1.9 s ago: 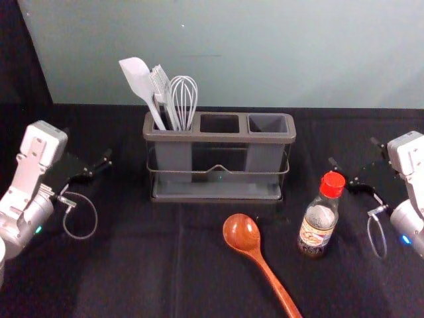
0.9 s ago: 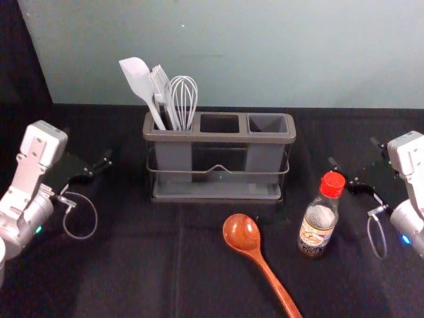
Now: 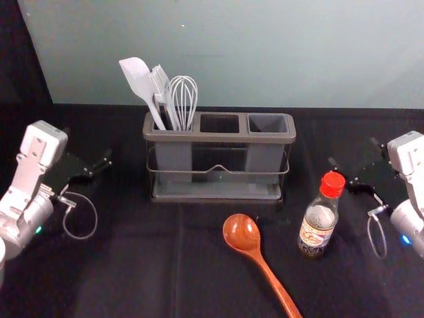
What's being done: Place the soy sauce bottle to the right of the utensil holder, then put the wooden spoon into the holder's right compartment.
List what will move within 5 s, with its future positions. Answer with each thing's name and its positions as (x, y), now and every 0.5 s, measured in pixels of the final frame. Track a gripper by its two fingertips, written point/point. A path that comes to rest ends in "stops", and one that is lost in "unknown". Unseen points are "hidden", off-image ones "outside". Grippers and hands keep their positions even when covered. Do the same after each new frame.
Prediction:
soy sauce bottle with red cap: (320, 217) (320, 217) (320, 217) (320, 217) (320, 217) (320, 217) (320, 217) (320, 217) (322, 215) (325, 212) (328, 209)
robot's right gripper: (331, 162)/(370, 142) (352, 176)/(392, 155) (370, 203)/(411, 178) (350, 226)/(383, 191) (323, 203)/(356, 173) (308, 195)/(339, 168) (300, 192)/(331, 164) (302, 192)/(333, 164) (303, 191)/(333, 165) (309, 185)/(327, 170) (317, 180)/(329, 170)

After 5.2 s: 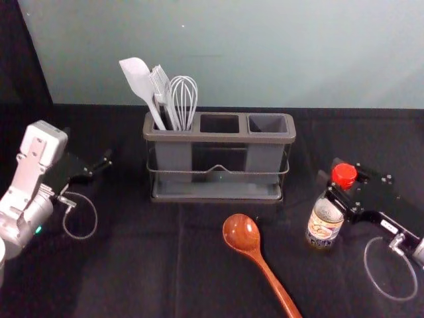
soy sauce bottle with red cap: (329, 208) (326, 192) (322, 177) (319, 161) (311, 157) (307, 154) (305, 156) stops
robot's right gripper: (320, 176)/(333, 166) (325, 157)/(338, 147) (317, 136)/(330, 128) (310, 127)/(322, 120) (302, 124)/(314, 117) (297, 122)/(310, 114) (296, 120)/(314, 110) (303, 107)/(337, 87) (309, 130)/(345, 106) (290, 177)/(324, 149) (259, 215)/(290, 185)

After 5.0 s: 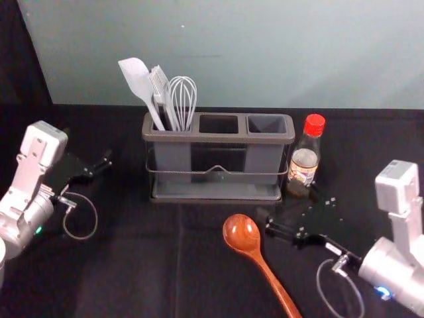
robot's right gripper: (259, 215)/(290, 185) (246, 229)/(278, 199) (244, 231)/(277, 201) (245, 232)/(277, 202) (239, 250)/(273, 221) (232, 252)/(266, 225) (224, 248)/(258, 224) (221, 244)/(256, 221) stops

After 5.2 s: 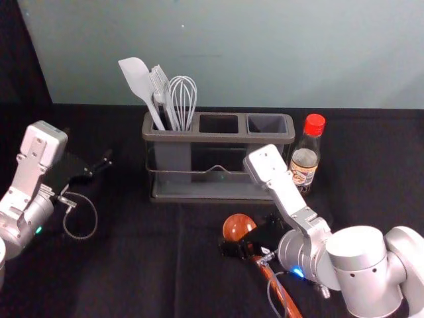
wooden spoon: (260, 262) (260, 262) (261, 263) (264, 262) (273, 256) (287, 246) (301, 229) (312, 202) (320, 180) (322, 175) (323, 145)
robot's right gripper: (221, 244)/(256, 221) (220, 244)/(254, 222) (222, 244)/(253, 222) (225, 245)/(253, 225) (231, 235)/(261, 215) (238, 228)/(269, 206) (263, 195)/(297, 174) (284, 156)/(323, 134) (287, 148)/(327, 127) (286, 148)/(326, 127) (294, 106)/(339, 83)

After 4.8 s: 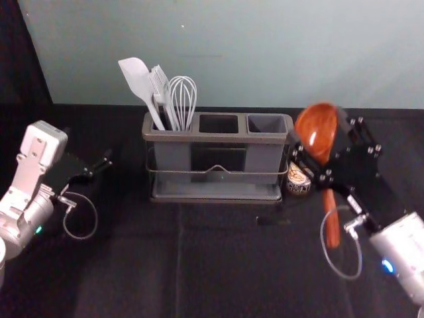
wooden spoon: (324, 167) (321, 111) (300, 83) (280, 54) (272, 48) (265, 62) (261, 81) (262, 102) (260, 118) (264, 125) (269, 125)
robot's right gripper: (291, 133)/(332, 112) (290, 76)/(336, 52) (271, 34)/(314, 13) (253, 20)/(293, 2) (247, 14)/outside (239, 25)/(279, 10) (237, 47)/(276, 32) (242, 68)/(279, 54) (239, 87)/(275, 71) (244, 96)/(280, 81) (244, 94)/(288, 76)

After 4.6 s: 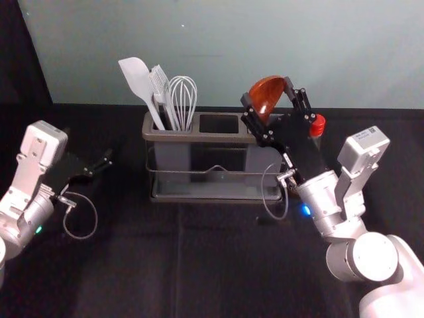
wooden spoon: (264, 126) (270, 125) (276, 124) stops
robot's right gripper: (244, 97)/(281, 82) (245, 89)/(290, 72) (263, 89)/(313, 70) (328, 125)/(383, 111) (394, 147)/outside (367, 163)/(414, 143) (341, 157)/(382, 137) (330, 144)/(369, 124) (333, 139)/(373, 119) stops

